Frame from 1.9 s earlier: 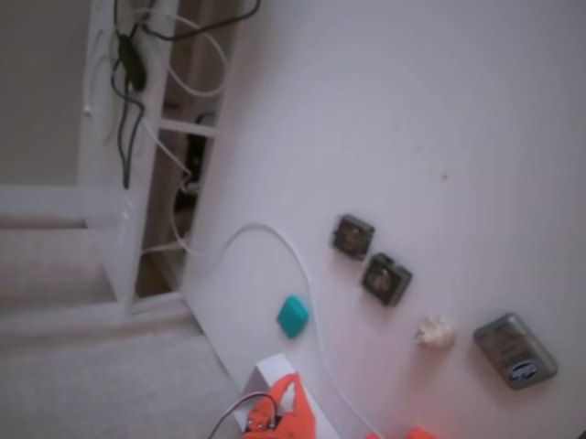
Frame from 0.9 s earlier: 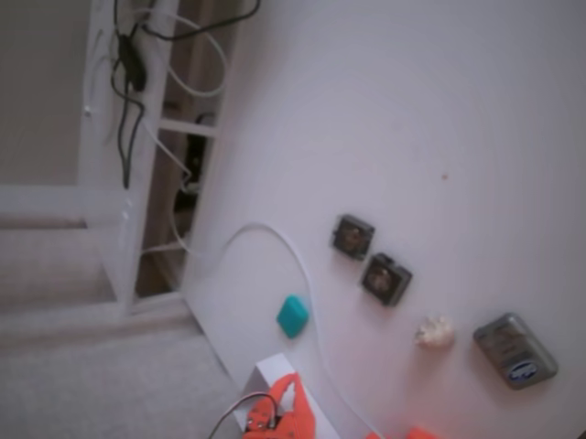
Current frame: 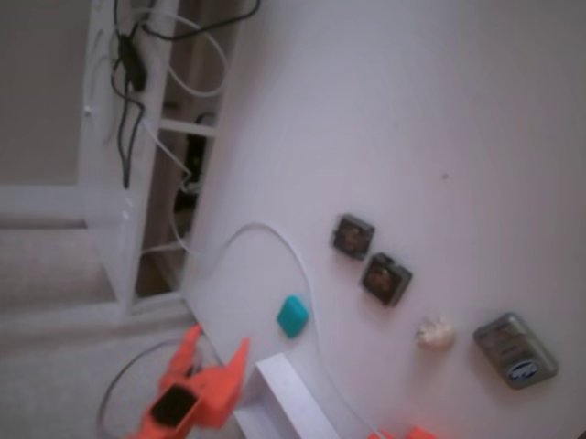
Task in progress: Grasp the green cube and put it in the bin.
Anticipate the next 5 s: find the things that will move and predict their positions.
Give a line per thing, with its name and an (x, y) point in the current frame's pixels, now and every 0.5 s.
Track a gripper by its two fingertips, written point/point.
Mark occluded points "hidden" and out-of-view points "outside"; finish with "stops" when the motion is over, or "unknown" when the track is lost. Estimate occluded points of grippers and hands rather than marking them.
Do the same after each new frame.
green cube: (292, 316) (292, 316) (292, 316) (292, 316) (292, 316) (294, 316) (296, 318) (298, 320) (300, 322) (271, 314) (230, 364)
orange gripper: (198, 327)/(247, 338) (225, 306)/(290, 326) (252, 307)/(312, 326) (264, 307)/(315, 327) (274, 311)/(314, 324) (280, 312)/(314, 322) (283, 312)/(314, 322) (286, 313)/(314, 323) (289, 314)/(314, 323) (260, 310)/(285, 314) (220, 364)/(247, 359)

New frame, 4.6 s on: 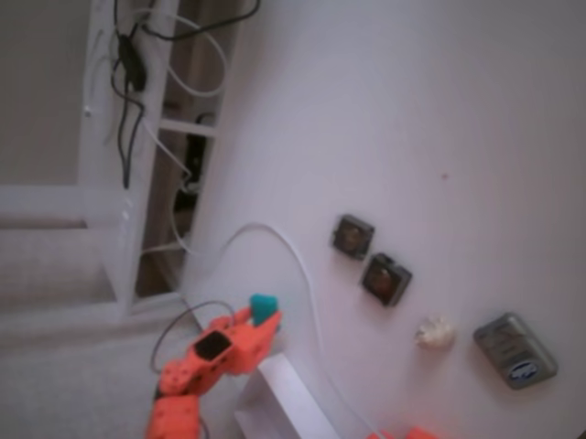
green cube: (265, 313) (222, 377) (232, 414) (270, 398) hidden hidden hidden hidden hidden hidden hidden
orange gripper: (254, 309)/(279, 312) (212, 378)/(239, 371) (222, 419)/(250, 409) (203, 436)/(245, 406) (222, 418)/(260, 394) (252, 394)/(282, 382) (282, 369)/(303, 369) (309, 367)/(314, 366) stops

